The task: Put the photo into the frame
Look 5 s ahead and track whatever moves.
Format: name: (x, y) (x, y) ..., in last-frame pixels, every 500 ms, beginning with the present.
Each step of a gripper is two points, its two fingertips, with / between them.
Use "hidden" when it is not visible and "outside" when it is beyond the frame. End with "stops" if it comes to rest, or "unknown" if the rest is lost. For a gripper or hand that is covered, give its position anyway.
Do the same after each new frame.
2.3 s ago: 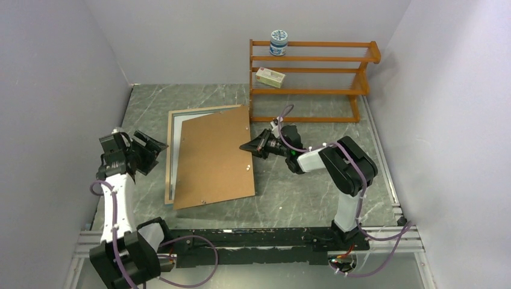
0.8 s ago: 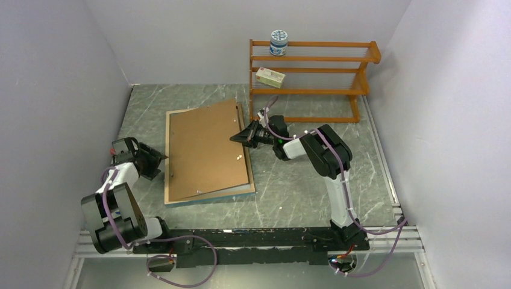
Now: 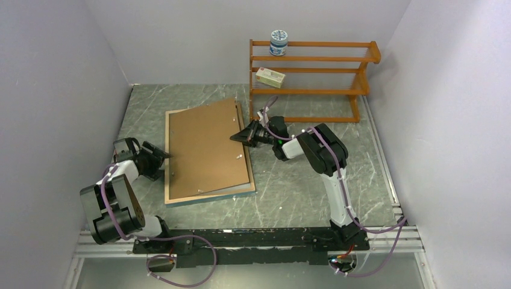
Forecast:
brown backing board: (206, 149) (206, 149) (206, 150) (207, 151) (207, 151) (210, 152) (216, 160) (221, 166) stops
wooden picture frame: (207, 152) (207, 151) (207, 151) (207, 151) (207, 151) (210, 152) (216, 160) (221, 166) stops
robot's left gripper: (165, 171)/(172, 156) (165, 170)/(172, 155) (157, 156)/(165, 142) (156, 159)/(166, 145) (163, 163)/(172, 149) (170, 162)/(178, 150) (179, 179)/(188, 167) (181, 185)/(191, 172) (177, 176)/(189, 162) stops
robot's right gripper: (231, 138)/(231, 138) (229, 138)/(230, 139) (227, 137)/(236, 144) (232, 136)/(246, 142) (238, 142)/(253, 146) (240, 147)/(251, 150) (253, 163)/(263, 166) (259, 174)/(269, 177) (249, 145)/(260, 146) (247, 146)/(257, 147) (242, 149)/(252, 150)

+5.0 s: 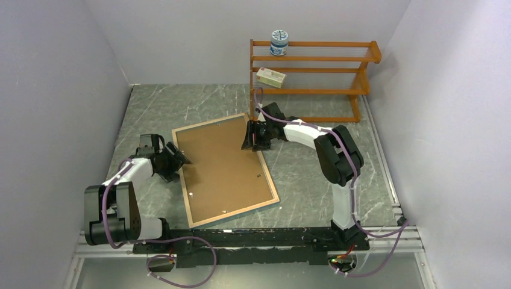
robot's right gripper: (242, 149)/(252, 150) (245, 142)/(257, 142) (250, 146)/(269, 142) (245, 140)/(263, 135) (250, 139)/(260, 136) (253, 138)/(257, 136) (251, 135)/(264, 132) (261, 160)/(276, 156) (260, 176)/(277, 174) (259, 172)/(276, 170) (262, 174)/(275, 173)

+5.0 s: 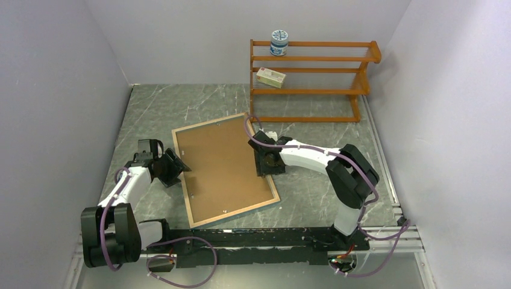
robot's left gripper: (180, 180)/(190, 170) (180, 180)/(190, 170) (180, 180)/(190, 170) (180, 186)/(189, 177) (181, 184)/(183, 182) stops
robot's right gripper: (262, 174)/(275, 173) (265, 174)/(273, 173) (264, 174)/(275, 172) (235, 169)/(247, 168) (204, 186)/(211, 186) (196, 192)/(202, 192) (191, 194)/(196, 193) (189, 195)/(193, 194) (185, 196)/(190, 195) (188, 195)/(193, 194) (194, 195)/(199, 194)

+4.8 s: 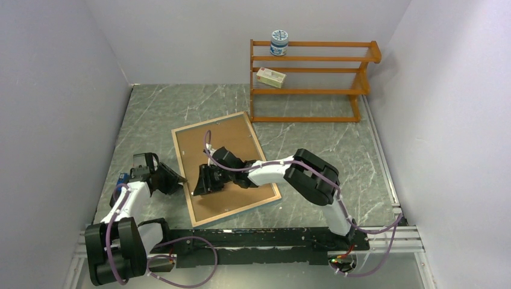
robot's left gripper: (182, 185)/(186, 180) (182, 182)/(182, 181) (182, 181)/(182, 181) (180, 180)/(180, 179) (176, 181)/(180, 175) (182, 177)/(184, 174) (181, 177)/(183, 175) (180, 178)/(181, 176) (179, 179)/(180, 177) (174, 185)/(176, 183) (166, 182)/(168, 180)
robot's right gripper: (194, 194)/(199, 193) (191, 194)/(194, 194) (189, 195)/(192, 194) (185, 195)/(191, 193) (198, 169)/(205, 168) (201, 159)/(208, 159) (190, 151)/(196, 151) (182, 148)/(188, 148) (178, 151)/(184, 151) stops

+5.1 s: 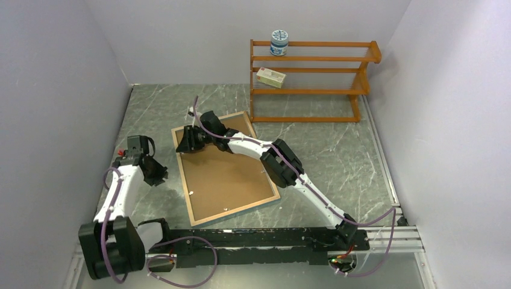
robot's left gripper: (163, 180)/(166, 178) (160, 177)/(163, 174) (163, 171)/(170, 163) (167, 158)/(177, 147) (172, 157)/(182, 149) (169, 153)/(180, 147) (174, 152)/(182, 149) (175, 154)/(180, 152) (177, 154)/(180, 152) (176, 154)/(179, 153) (169, 139)/(181, 134)
robot's right gripper: (177, 152)/(181, 151) (178, 155)/(181, 153) (190, 146)/(197, 144) (218, 141)/(227, 141) (245, 192)/(254, 191) (238, 209)/(246, 206) (238, 210)/(245, 206) (238, 212)/(246, 208) (243, 221)/(250, 216) (241, 221)/(249, 216) (253, 186)/(264, 183)

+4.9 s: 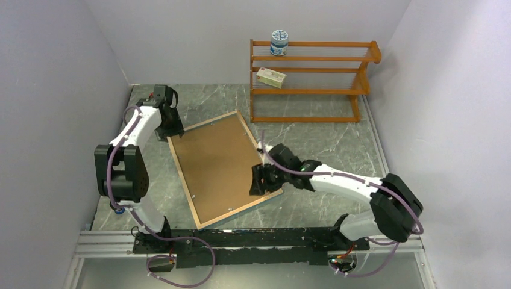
brown backing board: (221, 166) (221, 166) (221, 166) (219, 165) (219, 162) (219, 161) (219, 161) (215, 158) stops
wooden picture frame: (221, 166) (221, 166) (221, 166) (219, 165) (219, 162) (219, 161) (219, 161) (215, 158) stops
robot's left gripper: (168, 141)/(180, 137) (196, 136)/(208, 127) (210, 128)/(221, 118) (211, 124)/(220, 114) (215, 119)/(225, 112) (212, 119)/(223, 111) (214, 118)/(223, 111) (217, 115)/(225, 109) (204, 128)/(217, 121) (180, 165)/(195, 155) (170, 194)/(182, 182)
robot's right gripper: (250, 193)/(260, 189) (267, 150)/(281, 152) (260, 157)/(271, 160) (254, 163)/(264, 165) (254, 164)/(264, 166) (256, 159)/(267, 160) (255, 162)/(263, 162) (253, 166)/(258, 165) (255, 155)/(266, 154) (230, 176)/(239, 173) (210, 192)/(217, 190)

